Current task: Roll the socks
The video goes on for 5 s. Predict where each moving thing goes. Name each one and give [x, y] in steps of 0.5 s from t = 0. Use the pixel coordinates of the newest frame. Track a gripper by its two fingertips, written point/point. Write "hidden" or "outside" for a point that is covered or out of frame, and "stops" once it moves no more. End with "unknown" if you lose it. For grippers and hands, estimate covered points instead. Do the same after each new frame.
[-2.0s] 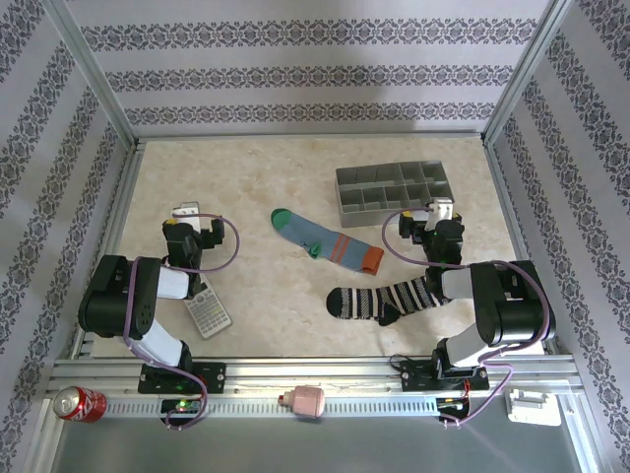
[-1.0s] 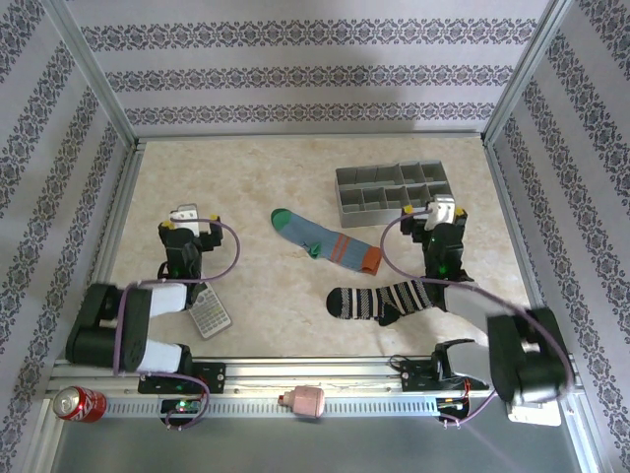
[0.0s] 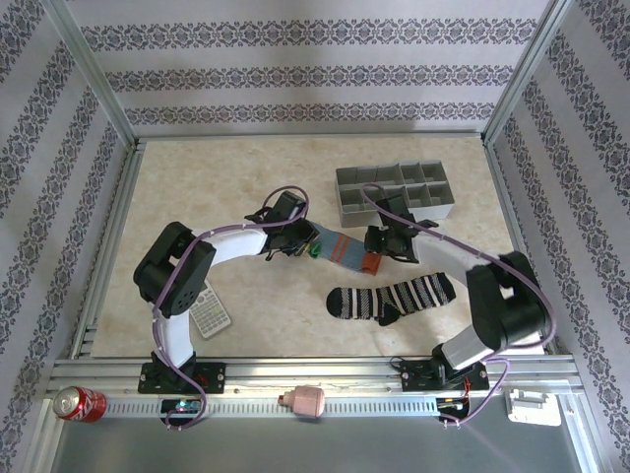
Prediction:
blue sock with green toe and orange cuff: [326, 242] [310, 240] [283, 238] [278, 237] [278, 237] [275, 241] [271, 243] stops
robot's left gripper: [309, 243]/[314, 237] [291, 238]/[296, 231] [257, 220]/[262, 214] [259, 252]/[265, 245] [267, 274]/[268, 273] [265, 275]/[268, 272] [242, 273]/[246, 269] [242, 282]/[244, 278] [252, 282]/[260, 263] [253, 283]/[259, 264] [251, 290]/[258, 270]
robot's right gripper: [370, 242]/[378, 244] [349, 256]/[355, 257] [283, 278]/[293, 277] [308, 289]/[317, 267] [298, 296]/[298, 274] [290, 284]/[290, 283] [279, 291]/[279, 291] [272, 282]/[273, 281] stops

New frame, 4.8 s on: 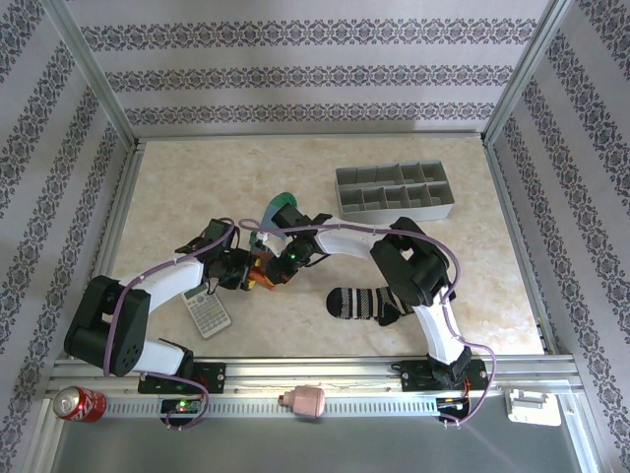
robot's left gripper: [254, 280]/[258, 266] [247, 291]/[254, 263] [250, 291]/[255, 269] [255, 284]/[255, 284] [252, 296]/[252, 295] [252, 296]/[252, 295] [250, 291]/[250, 291] [250, 292]/[250, 291] [250, 293]/[250, 293] [240, 293]/[244, 271] [237, 287]/[242, 273]
robot's right gripper: [269, 281]/[270, 281] [268, 280]/[268, 279] [268, 280]/[268, 280] [275, 296]/[279, 285] [275, 312]/[278, 291] [264, 311]/[268, 281] [263, 306]/[266, 287] [264, 298]/[266, 286] [263, 292]/[263, 291] [265, 287]/[265, 287] [261, 287]/[261, 287]

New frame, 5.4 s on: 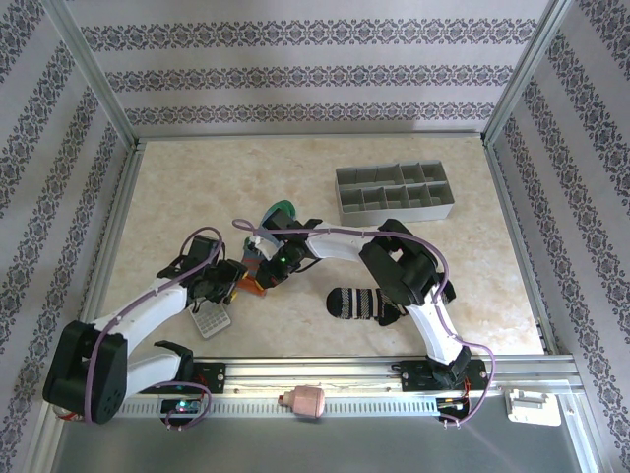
robot's left gripper: [236, 289]/[244, 274] [240, 286]/[244, 280] [241, 287]/[241, 287] [241, 297]/[241, 297] [242, 297]/[242, 297] [232, 298]/[239, 280] [236, 291]/[241, 277] [237, 288]/[244, 275] [236, 291]/[244, 276] [240, 294]/[244, 286] [248, 282]/[248, 282]
robot's right gripper: [261, 286]/[261, 286] [261, 284]/[262, 284] [274, 289]/[281, 282] [268, 315]/[266, 293] [260, 294]/[260, 294] [262, 296]/[263, 296] [257, 294]/[258, 293] [258, 291]/[258, 291] [258, 289]/[259, 289] [259, 288]/[259, 288] [267, 293]/[273, 287]

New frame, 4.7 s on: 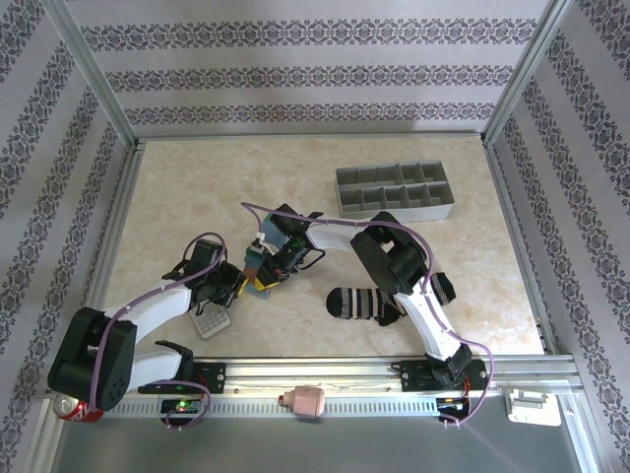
blue sock with green toe and orange cuff: [266, 253] [272, 250] [272, 250] [271, 250] [269, 249] [269, 249] [271, 254] [273, 259] stops
robot's left gripper: [244, 286]/[244, 284] [248, 283]/[248, 282] [248, 284]/[248, 283] [239, 286]/[248, 273] [232, 286]/[239, 269] [245, 286]/[252, 270] [249, 286]/[252, 278] [251, 291]/[251, 291] [245, 298]/[245, 297] [245, 297]/[245, 297] [231, 291]/[243, 271]
robot's right gripper: [259, 289]/[260, 289] [278, 307]/[284, 286] [263, 294]/[261, 278] [264, 288]/[264, 287] [265, 287]/[265, 286] [262, 285]/[262, 285] [263, 286]/[263, 286] [275, 300]/[280, 291] [268, 319]/[266, 298] [262, 301]/[262, 298] [266, 295]/[267, 294]

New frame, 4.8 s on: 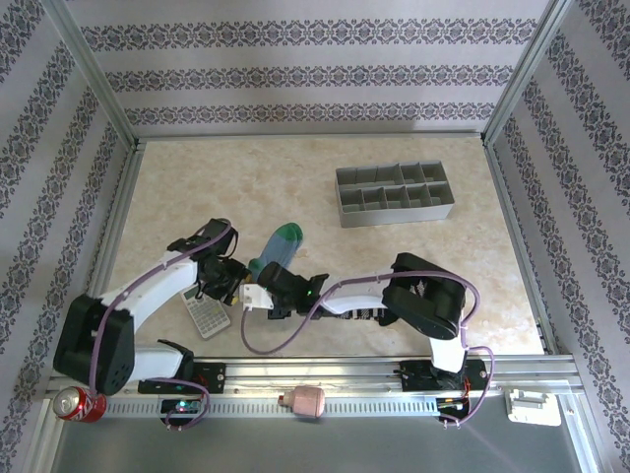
blue sock with green toe and orange cuff: [273, 261] [272, 260] [273, 260] [277, 263] [280, 267] [279, 266] [278, 261] [278, 258] [280, 257] [282, 258] [285, 262]
robot's left gripper: [236, 297]/[246, 282] [236, 290]/[245, 273] [247, 289]/[256, 273] [257, 286]/[258, 286] [255, 296]/[255, 295] [254, 296]/[255, 295] [244, 300]/[254, 281] [237, 287]/[245, 268] [251, 286]/[258, 269] [258, 289]/[264, 277] [264, 284]/[264, 284]
robot's right gripper: [264, 298]/[264, 296] [266, 295]/[267, 294] [268, 292]/[268, 291] [272, 294]/[274, 290] [282, 310]/[284, 290] [267, 301]/[267, 292] [268, 295]/[268, 291] [270, 289]/[271, 287] [272, 284]/[273, 283] [273, 284]/[274, 283] [284, 293]/[290, 281]

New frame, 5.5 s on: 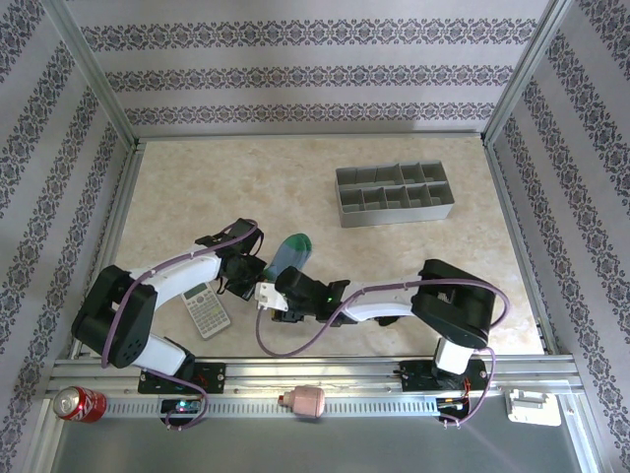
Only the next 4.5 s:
robot's left gripper: [261, 287]/[262, 287] [260, 286]/[260, 285] [245, 283]/[254, 264] [262, 283]/[270, 268] [266, 288]/[275, 273] [278, 289]/[279, 287] [276, 290]/[278, 288] [277, 290]/[278, 288] [261, 293]/[275, 272] [254, 280]/[266, 259]
robot's right gripper: [275, 307]/[278, 286] [274, 289]/[274, 288] [280, 291]/[280, 291] [282, 288]/[282, 288] [288, 286]/[288, 286] [293, 293]/[296, 286] [297, 308]/[302, 288] [288, 300]/[289, 285] [292, 291]/[292, 290] [292, 287]/[293, 286]

